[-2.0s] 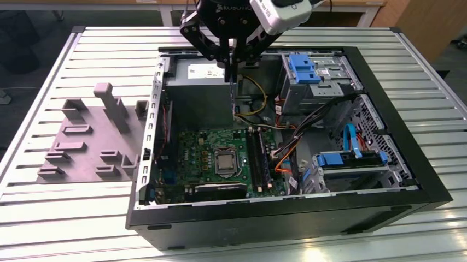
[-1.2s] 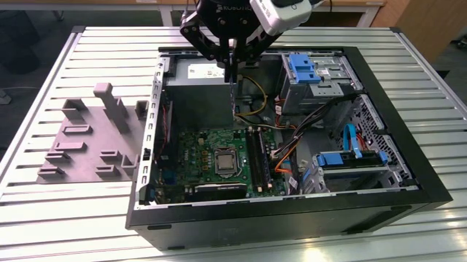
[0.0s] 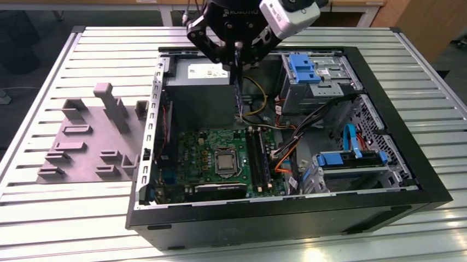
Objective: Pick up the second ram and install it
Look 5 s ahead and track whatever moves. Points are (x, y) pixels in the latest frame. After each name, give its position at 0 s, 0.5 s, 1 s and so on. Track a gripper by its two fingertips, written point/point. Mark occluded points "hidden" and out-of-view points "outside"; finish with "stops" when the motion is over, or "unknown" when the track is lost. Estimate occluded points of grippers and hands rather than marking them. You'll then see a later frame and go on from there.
blue RAM stick: (239, 89) (239, 89) (239, 90) (240, 92) (241, 94) (242, 96) (243, 98) (245, 101) stops
gripper: (237, 85)/(234, 86) (237, 86)/(234, 86) (237, 86)/(234, 86) (237, 86)/(234, 87) (237, 87)/(235, 87) (240, 90)/(238, 90) (241, 93)/(238, 94) (243, 96)/(240, 96) stops

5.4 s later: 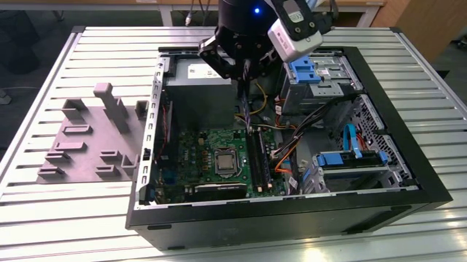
blue RAM stick: (246, 103) (247, 107) (246, 110) (246, 112) (247, 114) (248, 117) (248, 120) (249, 123) (249, 126) stops
gripper: (244, 98)/(242, 98) (244, 100)/(242, 100) (244, 103)/(242, 103) (244, 106)/(242, 106) (245, 107)/(242, 107) (246, 109)/(243, 109) (246, 112)/(244, 112) (247, 115)/(245, 115) stops

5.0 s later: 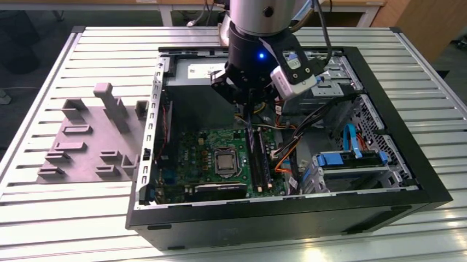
blue RAM stick: (250, 127) (250, 130) (250, 132) (251, 134) (251, 135) (251, 136) (251, 138) (251, 139) (252, 141) stops
gripper: (249, 118)/(247, 118) (249, 120)/(247, 120) (250, 123)/(248, 123) (250, 126)/(248, 126) (250, 127)/(248, 127) (250, 127)/(248, 127) (250, 127)/(248, 127) (251, 128)/(249, 128) (252, 129)/(250, 129) (252, 132)/(250, 132) (253, 134)/(251, 134)

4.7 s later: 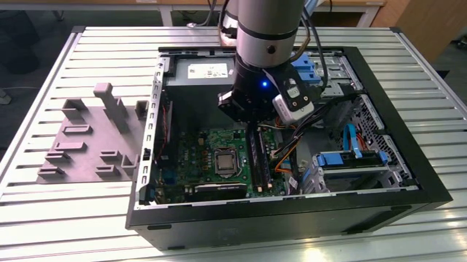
gripper: (252, 133)/(250, 133) (253, 134)/(251, 134) (253, 134)/(251, 134) (253, 134)/(251, 134) (253, 136)/(251, 136) (254, 138)/(252, 138) (255, 139)/(253, 139) stops

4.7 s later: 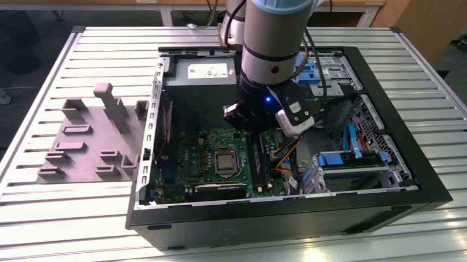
gripper: (255, 141)/(253, 141) (255, 143)/(253, 143) (255, 144)/(253, 145) (256, 146)/(254, 146) (256, 148)/(254, 148) stops

